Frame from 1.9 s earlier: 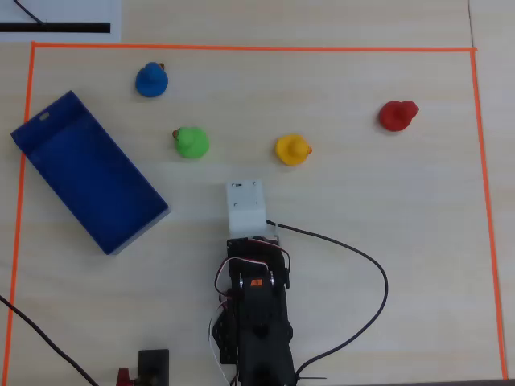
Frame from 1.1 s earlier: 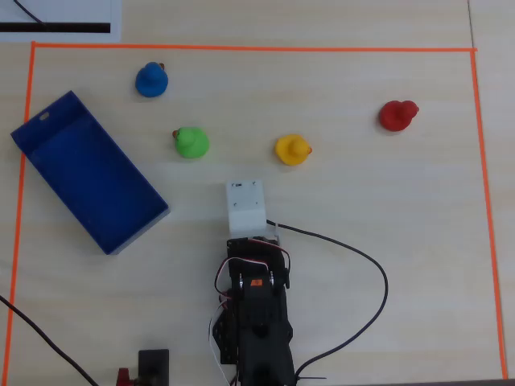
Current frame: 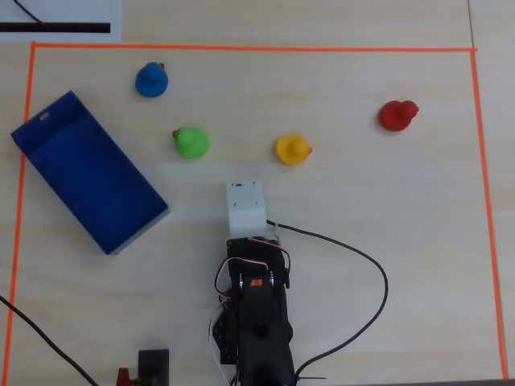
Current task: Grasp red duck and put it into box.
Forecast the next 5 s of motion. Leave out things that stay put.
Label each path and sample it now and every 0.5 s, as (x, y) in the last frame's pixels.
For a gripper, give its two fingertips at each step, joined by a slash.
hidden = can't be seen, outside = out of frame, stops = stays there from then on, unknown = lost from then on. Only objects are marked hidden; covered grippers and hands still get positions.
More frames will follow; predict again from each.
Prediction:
gripper: (252, 240)/(252, 240) (252, 240)/(252, 240) (252, 240)/(251, 240) (286, 189)/(277, 186) (390, 127)/(357, 100) (453, 119)/(423, 87) (467, 104)/(437, 70) (473, 93)/(445, 59) (464, 114)/(439, 83) (446, 115)/(422, 85) (435, 115)/(412, 86)

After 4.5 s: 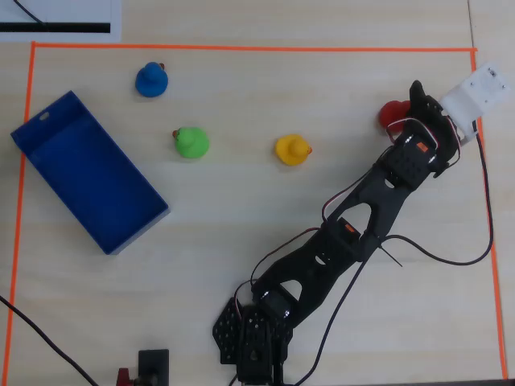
red rubber duck: (398, 116) (398, 116) (398, 116) (399, 119) (403, 119) (325, 101) (210, 138) (111, 163) hidden hidden (113, 200)
gripper: (446, 115)/(422, 85) (435, 115)/(412, 86) (426, 123)/(404, 95) (415, 125)/(409, 117) (414, 127)/(410, 122) (366, 87)/(362, 80) (226, 141)/(221, 135) (117, 158)/(110, 155) (110, 175)/(102, 173) (120, 189)/(90, 184) (214, 129)/(213, 129)

